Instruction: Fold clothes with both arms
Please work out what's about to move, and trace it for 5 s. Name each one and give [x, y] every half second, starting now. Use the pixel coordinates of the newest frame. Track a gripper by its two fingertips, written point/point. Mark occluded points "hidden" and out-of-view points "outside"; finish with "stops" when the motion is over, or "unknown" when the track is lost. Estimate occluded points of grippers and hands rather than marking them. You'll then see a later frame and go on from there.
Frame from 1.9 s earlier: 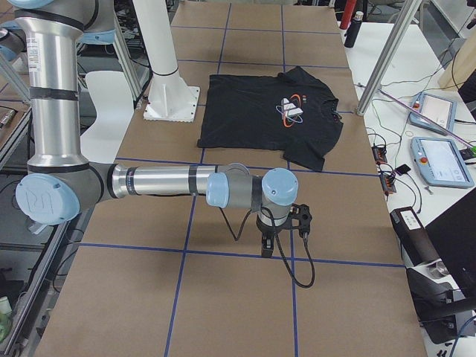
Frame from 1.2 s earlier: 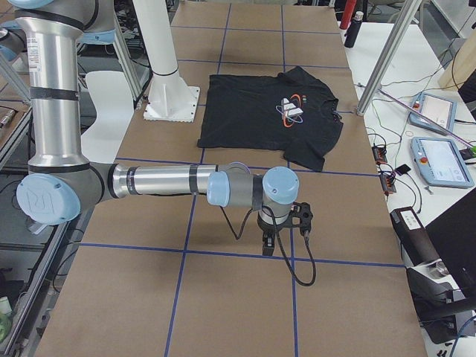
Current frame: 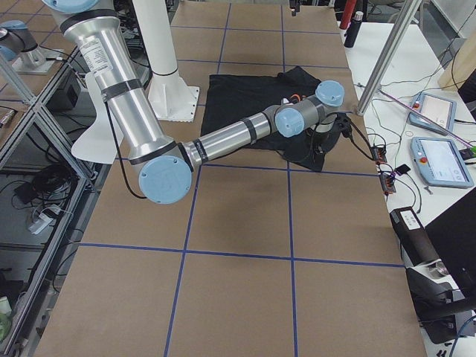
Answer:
robot's left gripper: [299, 16]/[295, 20] [304, 31]/[301, 35] [305, 40]/[302, 44] stops
robot's right gripper: [311, 143]/[317, 162] [322, 148]/[330, 166] [323, 147]/[332, 160] [319, 153]/[327, 165] [316, 160]/[323, 172] [317, 163]/[324, 173] [320, 161]/[326, 171] [320, 162]/[326, 171] stops

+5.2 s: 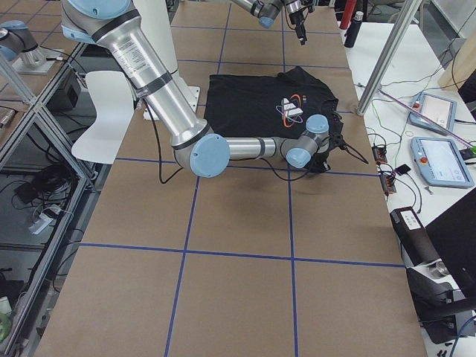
robot's left gripper: [305, 42]/[303, 45] [305, 42]/[303, 45] [305, 42]/[303, 45] [305, 42]/[302, 46] [305, 42]/[302, 45] [304, 43]/[302, 46] [302, 55]/[301, 59] [303, 60]/[303, 65] [302, 64]/[302, 67] stops
robot's right gripper: [319, 166]/[323, 171] [321, 165]/[321, 165] [317, 146]/[317, 147] [310, 121]/[310, 122] [316, 113]/[317, 113] [316, 105]/[319, 113] [314, 92]/[316, 107] stops

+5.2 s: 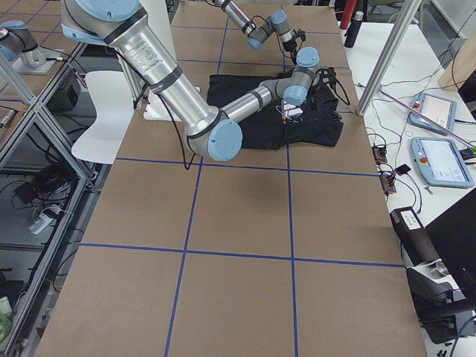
robot's left gripper: [299, 66]/[299, 69] [300, 68]/[300, 68] [302, 64]/[302, 64] [305, 74]/[305, 74] [304, 87]/[304, 87] [301, 92]/[301, 92] [304, 91]/[304, 91] [307, 89]/[308, 89] [309, 82]/[313, 82] [304, 72]/[308, 69] [291, 61]/[293, 57]
robot's right gripper: [311, 92]/[313, 108] [311, 93]/[313, 109] [311, 94]/[313, 111] [311, 95]/[314, 111] [312, 96]/[314, 112] [312, 97]/[314, 113] [312, 98]/[314, 114] [312, 98]/[314, 114] [312, 90]/[314, 107] [304, 77]/[308, 95] [293, 71]/[298, 90]

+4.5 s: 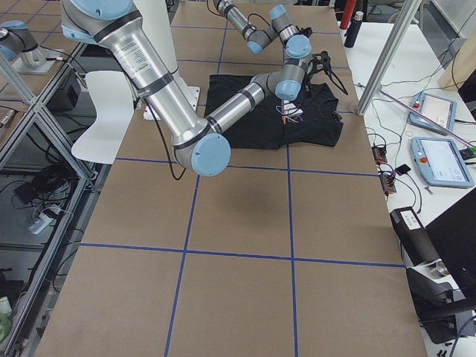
robot's left gripper: [305, 72]/[308, 70] [292, 62]/[294, 58] [279, 53]/[280, 49] [274, 50]/[275, 46] [268, 50]/[269, 46] [262, 50]/[263, 47] [258, 50]/[259, 46] [257, 48]/[258, 44] stops
robot's right gripper: [305, 77]/[309, 95] [294, 71]/[299, 90] [281, 73]/[286, 93] [274, 75]/[278, 95] [268, 83]/[270, 104] [255, 98]/[255, 118] [234, 107]/[232, 126] [220, 122]/[217, 139] [212, 128]/[210, 146] [205, 130]/[202, 147] [202, 133]/[199, 150]

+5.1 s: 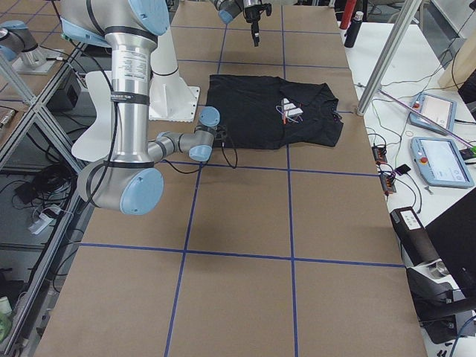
robot's left gripper: [256, 47]/[257, 43] [256, 47]/[257, 43] [256, 47]/[257, 43] [256, 46]/[257, 43] [256, 46]/[257, 42] [256, 46]/[257, 42] [255, 47]/[256, 43] [248, 50]/[248, 47] [231, 51]/[232, 47] [217, 61]/[219, 58] [216, 70]/[218, 66]
robot's right gripper: [202, 134]/[199, 150] [201, 132]/[199, 147] [201, 132]/[198, 147] [200, 133]/[198, 148] [199, 137]/[198, 144] [199, 139]/[198, 140] [198, 136]/[198, 137] [197, 133]/[197, 134] [197, 130]/[197, 131] stops

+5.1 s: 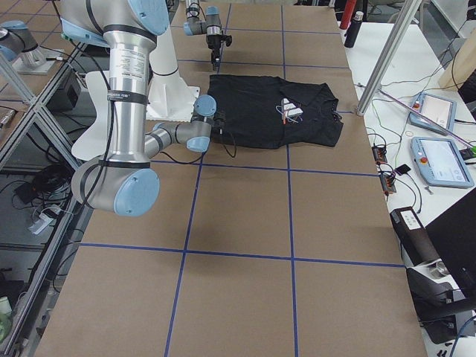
black printed T-shirt: [269, 113] [269, 113] [269, 113] [269, 113] [269, 113] [269, 113] [269, 113] [268, 111] [263, 111] [251, 110] [240, 110]
robot's left gripper: [215, 71]/[217, 67] [213, 73]/[215, 70] [212, 76]/[214, 73] [212, 77]/[214, 74] [212, 77]/[213, 75] [212, 78]/[213, 76] [213, 78]/[213, 77] [213, 75]/[213, 75] [208, 62]/[208, 62] [199, 59]/[199, 59] [191, 53]/[191, 53]
robot's right gripper: [198, 127]/[198, 128] [198, 126]/[198, 126] [198, 125]/[198, 126] [199, 125]/[199, 126] [199, 125]/[199, 126] [199, 125]/[199, 126] [199, 125]/[199, 126] [199, 124]/[199, 125] [193, 124]/[193, 125] [182, 129]/[182, 130] [174, 129]/[174, 130]

